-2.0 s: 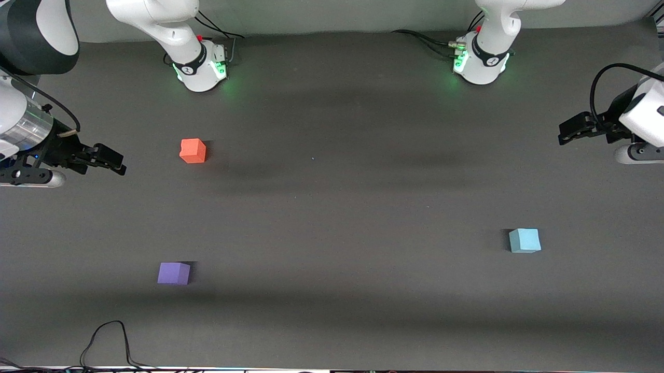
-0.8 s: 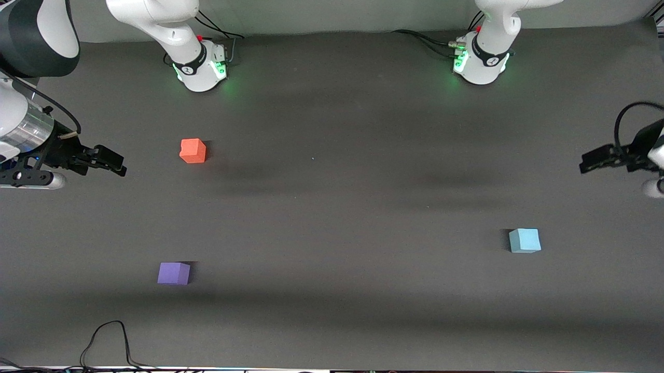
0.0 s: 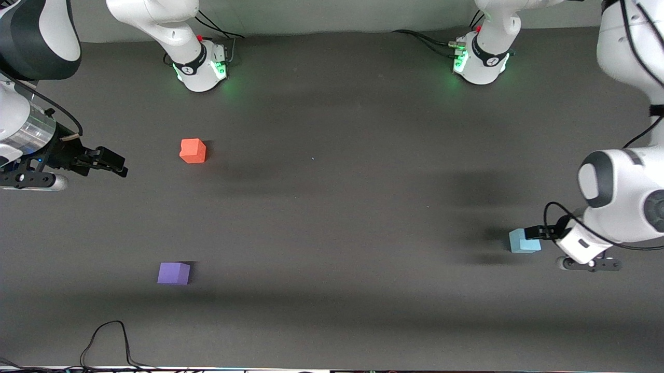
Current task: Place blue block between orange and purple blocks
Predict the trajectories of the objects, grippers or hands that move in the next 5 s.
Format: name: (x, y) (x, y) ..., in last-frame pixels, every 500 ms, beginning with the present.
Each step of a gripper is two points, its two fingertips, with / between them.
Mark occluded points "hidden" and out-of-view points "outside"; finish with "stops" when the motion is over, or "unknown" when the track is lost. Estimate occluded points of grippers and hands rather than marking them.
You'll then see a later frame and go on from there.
light blue block: (525, 240) (525, 240) (526, 240) (531, 236) (543, 211) hidden hidden hidden hidden hidden (323, 183)
robot's left gripper: (528, 237)/(560, 237) (515, 240)/(545, 241) (512, 245)/(536, 245) (518, 245)/(535, 245) (538, 216)/(558, 216) (422, 197)/(442, 194) (326, 177)/(344, 175) (309, 181)/(325, 180) (312, 188)/(330, 186) (315, 196)/(342, 192) (385, 220)/(418, 213)
robot's right gripper: (90, 173)/(125, 174) (88, 173)/(123, 174) (88, 173)/(123, 174) (88, 173)/(123, 174) (88, 173)/(122, 174) (85, 172)/(120, 174) (85, 172)/(120, 173) (89, 171)/(123, 173) (97, 170)/(130, 173) (99, 171)/(132, 172) (167, 174)/(201, 172)

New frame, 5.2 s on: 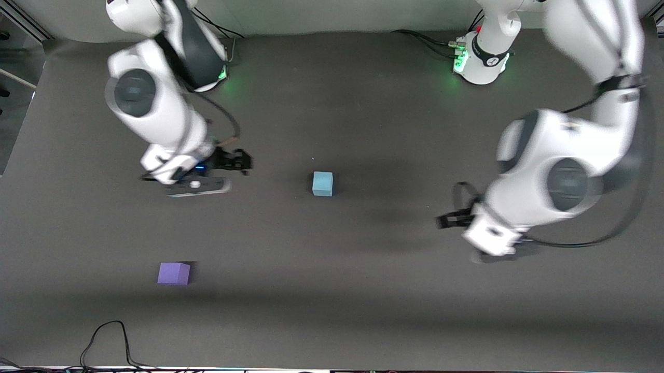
light blue block: (323, 183) (323, 183) (323, 183) (322, 184) (303, 190) (234, 201) (175, 207) (188, 204) stops
robot's left gripper: (446, 223)/(482, 217) (565, 202)/(604, 200) (564, 160)/(607, 158) (561, 158)/(605, 158) stops
robot's right gripper: (210, 176)/(244, 172) (282, 184)/(313, 184) (307, 184)/(334, 185) (308, 180)/(333, 180) (305, 188)/(321, 189) (216, 198)/(234, 200) (165, 200)/(181, 201) (181, 201)/(195, 201) (178, 203)/(198, 202) (170, 212)/(195, 211) (155, 216)/(183, 215)

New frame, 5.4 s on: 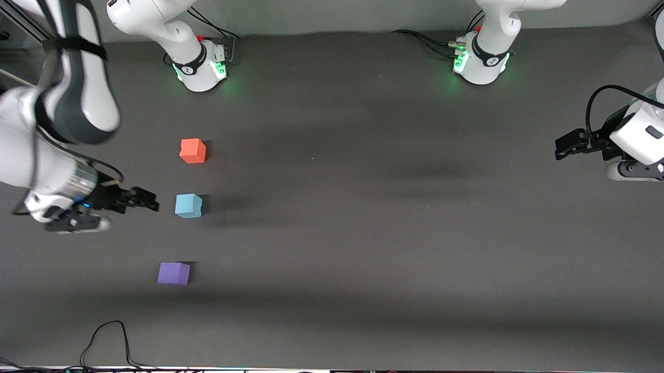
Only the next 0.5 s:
robot's right gripper: (124, 208)/(155, 206) (88, 164)/(122, 160)

